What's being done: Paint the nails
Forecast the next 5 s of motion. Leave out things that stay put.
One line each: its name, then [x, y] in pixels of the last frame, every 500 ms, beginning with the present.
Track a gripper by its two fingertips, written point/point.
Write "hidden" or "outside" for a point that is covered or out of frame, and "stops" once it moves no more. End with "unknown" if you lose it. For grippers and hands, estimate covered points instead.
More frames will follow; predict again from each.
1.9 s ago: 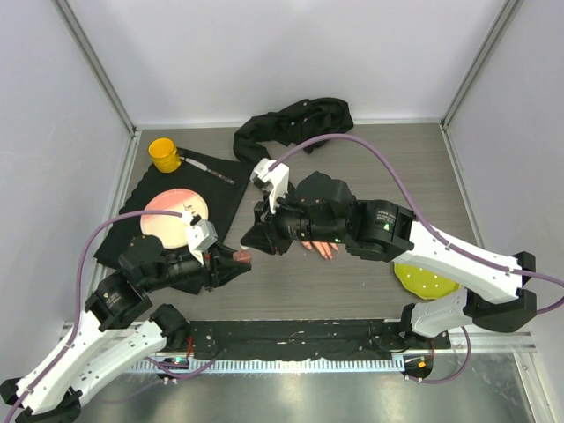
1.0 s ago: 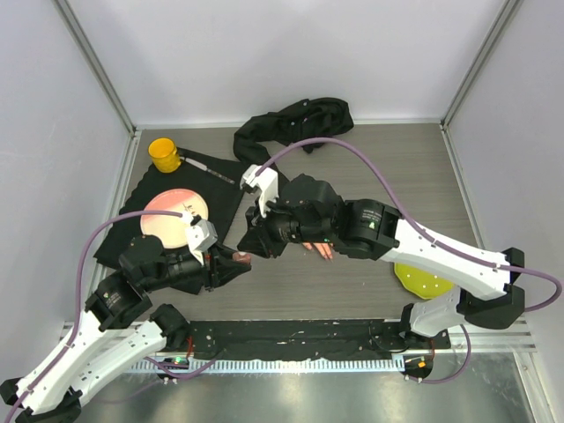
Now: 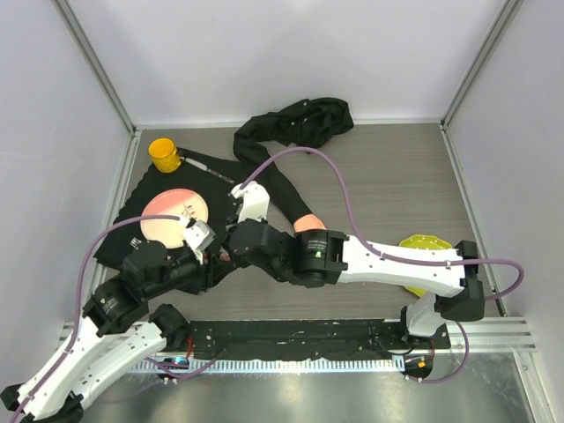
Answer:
pink nail polish bottle: [226, 256] hidden hidden [241, 262] [247, 269] [247, 274] [248, 275] [247, 271] hidden [230, 237] [236, 261]
white nail polish brush cap: hidden hidden hidden [240, 252] [245, 260] [243, 262] [244, 262] [242, 257] hidden [227, 227] [232, 250]
robot's left gripper: [233, 259]/[238, 265] [233, 255]/[238, 261] [237, 251]/[241, 257] [249, 259]/[251, 267] [258, 271]/[257, 280] [258, 272]/[257, 282] [258, 273]/[257, 283] [255, 262]/[255, 271] [241, 230]/[246, 236] [237, 234]/[242, 241] [249, 262]/[249, 271]
robot's right gripper: [227, 244]/[231, 242] [224, 243]/[232, 240] [225, 253]/[253, 236] [258, 260]/[269, 231] [254, 274]/[253, 255] [248, 268]/[246, 255] [244, 269]/[241, 255] [238, 257]/[238, 255] [229, 224]/[233, 222] [227, 248]/[255, 224] [256, 258]/[262, 231]

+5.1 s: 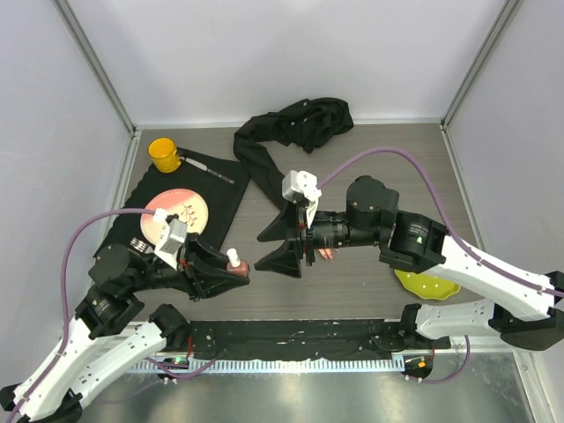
pink nail polish bottle: [238, 269] [239, 275] [240, 274] hidden hidden [234, 255] [235, 269] [237, 272] [239, 269] hidden [241, 264]
white nail polish brush cap: [234, 257] [235, 262] [235, 261] [228, 237] [230, 229] [231, 243] [231, 257] [232, 258] [233, 254] hidden [236, 253]
robot's left gripper: [249, 269]/[249, 278] [250, 275]/[249, 284] [251, 275]/[250, 284] [240, 244]/[243, 251] [240, 239]/[244, 245] [245, 257]/[247, 265] [246, 271]/[246, 280] [248, 272]/[247, 281] [242, 247]/[245, 255] [245, 233]/[250, 238] [248, 259]/[250, 267]
robot's right gripper: [255, 264]/[257, 238] [238, 273]/[235, 253] [233, 267]/[232, 260] [224, 238]/[225, 236] [226, 241]/[243, 229] [247, 244]/[264, 216] [240, 272]/[240, 248] [231, 266]/[229, 249] [224, 240]/[225, 237] [232, 226]/[245, 217] [242, 254]/[256, 224]

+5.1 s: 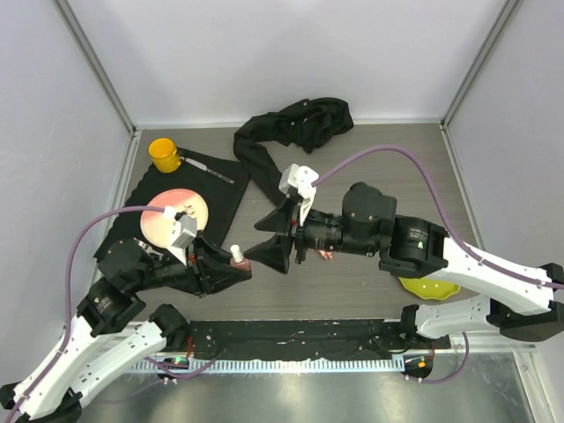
pink nail polish bottle: [241, 264] [239, 276] [241, 272] hidden [234, 240] [234, 267] [238, 269] hidden [237, 249] [237, 267] [239, 269]
white nail polish brush cap: [236, 253] [233, 262] [234, 257] [231, 219] [234, 231] [230, 255] [233, 255] [235, 219] [237, 236] [234, 254] [235, 254]
robot's left gripper: [250, 264]/[251, 272] [250, 276]/[249, 285] [251, 271]/[250, 280] [242, 229]/[248, 234] [244, 247]/[248, 254] [244, 267]/[245, 275] [248, 268]/[248, 277] [244, 232]/[249, 237] [247, 249]/[251, 255] [247, 269]/[247, 277] [249, 269]/[249, 277]
robot's right gripper: [245, 251]/[254, 226] [236, 270]/[236, 253] [233, 260]/[233, 258] [235, 218]/[238, 217] [235, 244]/[253, 221] [237, 265]/[240, 244] [231, 263]/[231, 251] [233, 223]/[236, 220] [233, 242]/[255, 219] [239, 256]/[244, 235] [231, 260]/[233, 251]

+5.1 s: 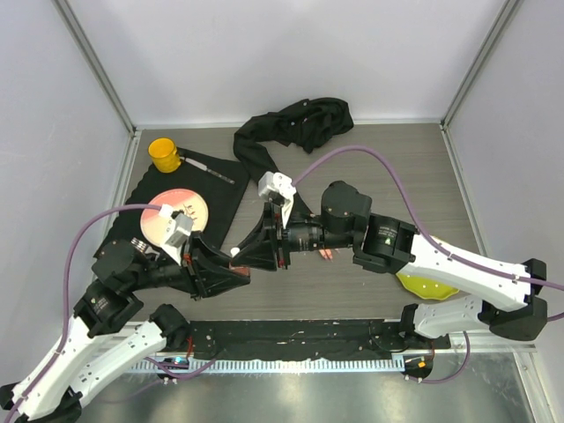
pink nail polish bottle: [240, 269] hidden [231, 243] [232, 261] [236, 262] [239, 252] hidden [242, 255] [243, 268] [235, 229] hidden
white nail polish brush cap: [235, 254] [236, 215] [233, 232] [229, 249] [230, 249] [233, 235] hidden [238, 242] [237, 254] [234, 216] [243, 208]
robot's left gripper: [249, 269]/[250, 277] [245, 230]/[250, 235] [244, 244]/[248, 250] [242, 262]/[244, 269] [246, 263]/[247, 270] [246, 245]/[249, 251] [258, 221]/[263, 226] [252, 256]/[254, 264] [253, 270]/[253, 278] [244, 230]/[248, 235] [253, 222]/[258, 226]
robot's right gripper: [232, 258]/[232, 252] [235, 218]/[239, 216] [233, 237]/[255, 217] [237, 251]/[246, 227] [232, 252]/[234, 235] [227, 233]/[227, 231] [244, 209]/[259, 199] [241, 250]/[250, 221] [237, 258]/[236, 253] [235, 216]/[236, 214] [241, 212]/[252, 204]

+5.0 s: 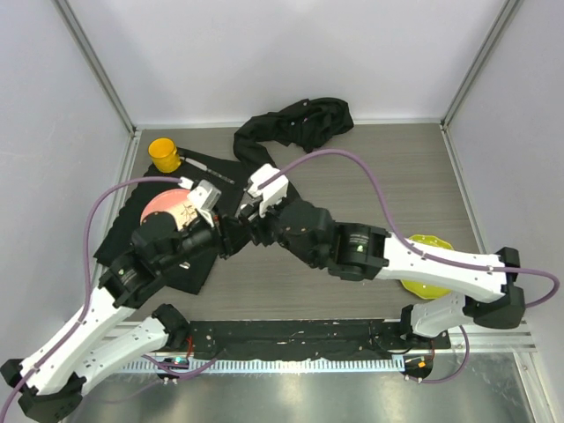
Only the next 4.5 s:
pink nail polish bottle: hidden [243, 255] [245, 276] [255, 273] [272, 268] hidden hidden hidden hidden [285, 280]
white nail polish brush cap: [243, 208] [239, 244] [241, 262] [252, 262] [272, 259] [278, 271] [280, 273] stops
robot's left gripper: [253, 224]/[258, 229] [253, 272]/[253, 280] [254, 278]/[253, 286] [247, 258]/[251, 270] [177, 232]/[200, 242] [178, 232]/[201, 239] stops
robot's right gripper: [240, 216]/[253, 204] [239, 270]/[243, 245] [238, 264]/[238, 251] [238, 248]/[238, 246] [271, 258]/[273, 255] [275, 269]/[278, 267] [278, 270]/[280, 269] [278, 276]/[292, 265] [253, 246]/[280, 234] unknown

